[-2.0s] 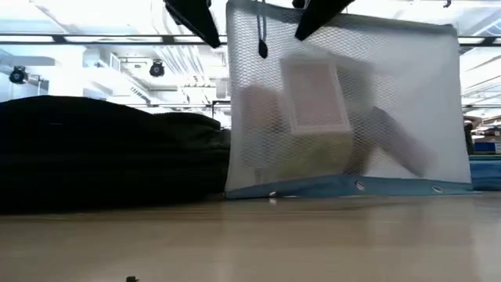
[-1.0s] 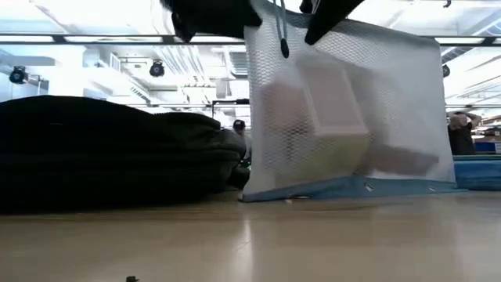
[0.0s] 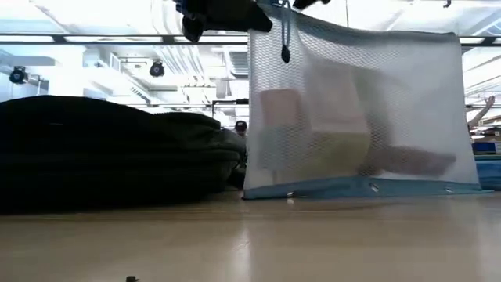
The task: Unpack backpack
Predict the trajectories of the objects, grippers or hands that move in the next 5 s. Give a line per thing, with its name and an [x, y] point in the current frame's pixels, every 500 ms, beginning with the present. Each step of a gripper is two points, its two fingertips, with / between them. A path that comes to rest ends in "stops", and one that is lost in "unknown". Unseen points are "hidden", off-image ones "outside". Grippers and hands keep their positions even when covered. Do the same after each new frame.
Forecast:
white mesh zipper pouch with blue trim: [358, 108] [347, 112] [336, 115] [325, 119] [312, 112] [300, 101] [287, 88] [257, 61] [275, 68] [321, 101] [330, 125]
dark gray flat case: [362, 111] [352, 116] [342, 122] [333, 127] [330, 123] [326, 112] [317, 92] [289, 65] [312, 81] [362, 122] [362, 144]
pink USB charger: [282, 110] [278, 107] [274, 103] [270, 100] [254, 90] [246, 78] [231, 60] [199, 47] [235, 85] [302, 146] [305, 172]
light blue-gray charger: [278, 147] [272, 146] [266, 144] [260, 143] [239, 126] [220, 106] [197, 85] [168, 52] [203, 74] [268, 130] [273, 155]
box of playing cards: [337, 99] [331, 101] [325, 103] [319, 106] [308, 93] [297, 76] [279, 55] [248, 32] [286, 76] [356, 151] [356, 179]
green and white soft packet: [332, 154] [327, 153] [322, 152] [317, 151] [300, 139] [283, 125] [257, 109] [219, 79] [245, 103] [301, 155] hidden
slim purple box: [412, 161] [403, 163] [394, 165] [385, 168] [378, 164] [367, 160] [350, 149] [308, 120] [317, 131] [360, 168] hidden
left gripper: [269, 31]/[272, 24] [267, 28]/[269, 22] [265, 26]/[267, 20] [262, 24]/[265, 18] [242, 21]/[244, 15] [226, 8]/[228, 6] outside outside outside [283, 9]/[285, 7] [307, 52]/[309, 44]
right gripper: [299, 9]/[294, 5] [297, 16]/[292, 12] [294, 23]/[289, 19] [292, 31]/[287, 26] [297, 9]/[293, 7] outside outside outside outside [413, 33]/[409, 29] [406, 49]/[402, 46]

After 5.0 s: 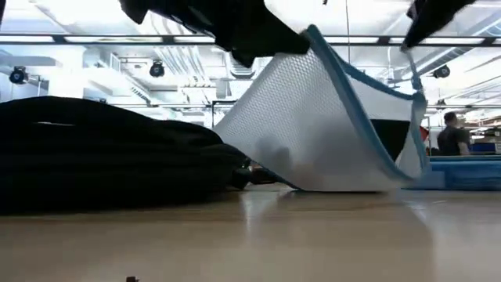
white mesh zipper pouch with blue trim: [330, 125] [334, 119] [335, 118] [331, 113] [324, 111] [324, 117] [325, 124] [327, 132] [327, 133] [325, 136] [318, 139]
dark gray flat case: [362, 144] [373, 146] [376, 145] [375, 143] [367, 138] [399, 143] [443, 151] [486, 159] [496, 169] [496, 174] [496, 174]
light blue-gray charger: [273, 155] [276, 151] [278, 150] [280, 152] [278, 151] [278, 155] [279, 160] [280, 166] [281, 167] stops
left gripper: [307, 52]/[309, 44] [312, 38]/[314, 30] [309, 35]/[312, 27] [305, 27]/[307, 19] [305, 24]/[308, 16] [300, 36]/[303, 29] [294, 52]/[297, 45] [288, 68]/[292, 61] [287, 70]/[290, 63] [280, 74]/[283, 67] [270, 81]/[273, 74]
right gripper: [406, 49]/[402, 46] [393, 57]/[384, 49] [392, 113]/[377, 96] [382, 123]/[365, 107] [370, 128]/[355, 116] [403, 130]/[393, 119] [448, 132]/[442, 120] [492, 133]/[491, 121] outside outside [363, 119]/[349, 115]

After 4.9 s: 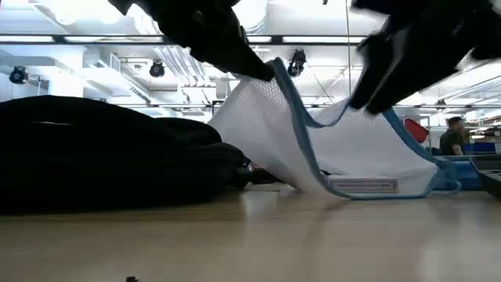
white mesh zipper pouch with blue trim: [321, 139] [307, 138] [299, 138] [302, 137] [302, 139] [302, 138] [291, 137] [277, 136] [274, 136] stops
pink USB charger: [307, 179] [301, 176] [301, 177] [301, 178] [300, 181] [302, 183] [301, 180] [295, 175] [296, 179] [289, 170] [277, 158]
light blue-gray charger: [286, 169] [280, 168] [279, 168] [282, 170] [283, 172] hidden hidden hidden hidden hidden [296, 184]
box of playing cards: [363, 185] [348, 183] [344, 183] [354, 185] [349, 185] [350, 186] [348, 185] [340, 184] [337, 184] stops
right gripper: [370, 113]/[353, 108] [336, 144]/[332, 138] [323, 161]/[317, 155] [341, 157]/[337, 152] [324, 169]/[320, 164] [327, 166]/[318, 158] [318, 178]/[308, 163] [292, 182]/[288, 160] [290, 183]/[279, 168] [296, 194]/[291, 161] [283, 184]/[290, 150]

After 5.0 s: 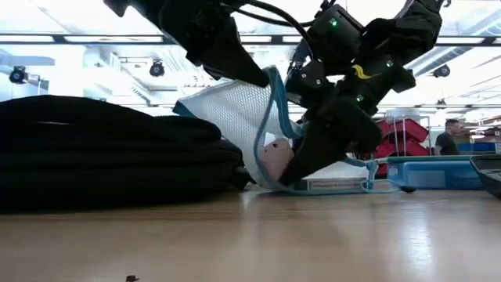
white mesh zipper pouch with blue trim: [272, 135] [279, 136] [287, 138] [289, 136] [289, 133] [285, 131] [278, 131] [276, 131] [281, 135] [289, 140] [294, 139]
pink USB charger: [277, 158] [311, 148] [418, 142] [483, 155] [449, 177] [429, 190] [429, 190] [429, 190] [434, 190] [444, 189] [459, 185]
light blue-gray charger: [296, 184] [293, 183] [299, 183] [311, 182] [322, 182] [325, 182] [315, 182] [308, 183] [341, 176] [406, 173] [466, 191]
box of playing cards: [335, 184] [337, 184] [346, 185] [354, 185] [363, 185] [361, 185] [342, 184] [329, 183] stops
left gripper: [265, 87]/[269, 80] [265, 88]/[269, 81] [266, 86]/[270, 79] [269, 82]/[272, 75] [269, 79]/[272, 72] [267, 78]/[271, 71] [265, 80]/[268, 73] [263, 81]/[266, 74] [260, 87]/[263, 80] [256, 93]/[260, 86] [257, 92]/[261, 85]
right gripper: [283, 184]/[290, 150] [324, 173]/[315, 134] [432, 163]/[407, 121] [466, 161]/[455, 131] [379, 161]/[368, 145] [320, 165]/[310, 157] [302, 178]/[296, 166] [287, 183]/[283, 172] [342, 181]/[330, 165] [432, 181]/[405, 161] [465, 188]/[426, 175]

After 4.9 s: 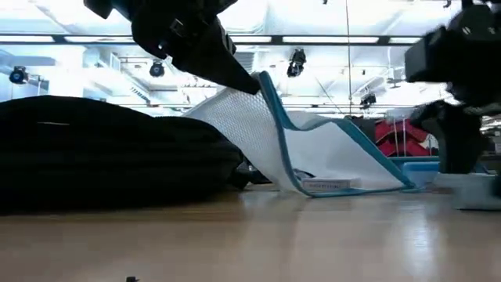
white mesh zipper pouch with blue trim: [294, 140] [294, 136] [297, 137] [297, 134] [291, 128] [285, 127] [280, 131] [280, 131] [279, 130] [277, 130] [275, 130]
light blue-gray charger: [474, 192] [431, 190] stops
box of playing cards: [330, 184] [333, 185] [347, 185] [350, 184] [346, 183] [341, 184] [346, 183] [346, 183] [344, 183] stops
left gripper: [256, 94]/[260, 87] [262, 86]/[265, 79] [254, 92]/[258, 85] [259, 85]/[262, 78] [264, 77]/[267, 70] [272, 74]/[276, 67] [283, 81]/[286, 74] [281, 83]/[284, 76] stops
right gripper: [497, 194]/[450, 179] [335, 165]/[330, 160] [352, 165]/[348, 160] [363, 172]/[345, 165] [374, 176]/[343, 167] [348, 165]/[323, 149] [354, 172]/[325, 153] [360, 172]/[331, 153] [357, 174]/[327, 155] [353, 175]/[323, 157] [345, 175]/[315, 157]

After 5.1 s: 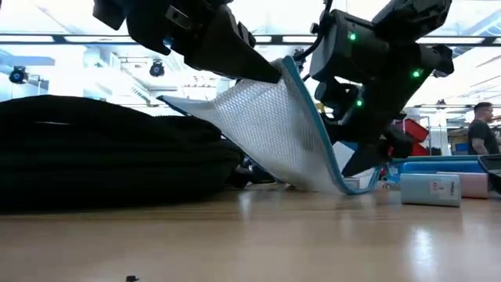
white mesh zipper pouch with blue trim: [274, 130] [274, 132] [276, 144] [278, 140] [273, 134] [269, 134] stops
light blue-gray charger: [431, 190] [431, 190] [431, 190] [431, 190] [454, 189] [470, 189] [470, 189] [475, 189] [483, 190] stops
box of playing cards: [341, 183] [340, 183] [344, 174] [374, 153] [388, 176] [386, 199] [386, 199] [390, 200] [399, 202] stops
green and white soft packet: [302, 175] [302, 175] [302, 176] [325, 175] [357, 174] [368, 174] [370, 172] [392, 163] [411, 161] [397, 177] [403, 183]
left gripper: [278, 82]/[281, 75] [278, 85]/[281, 78] [257, 106]/[260, 99] [232, 96]/[235, 89] [214, 81]/[216, 75] [208, 81]/[210, 75] [209, 82]/[211, 75] [208, 85]/[211, 78] [209, 86]/[212, 79] [211, 82]/[214, 75] [211, 81]/[214, 74]
right gripper: [343, 175]/[313, 157] [344, 175]/[307, 161] [330, 177]/[314, 165] [370, 160]/[353, 147] [399, 155]/[371, 148] [373, 173]/[356, 164] [357, 182]/[350, 170] [387, 171]/[378, 160] [434, 148]/[414, 142] [411, 155]/[393, 156] [380, 180]/[370, 174]

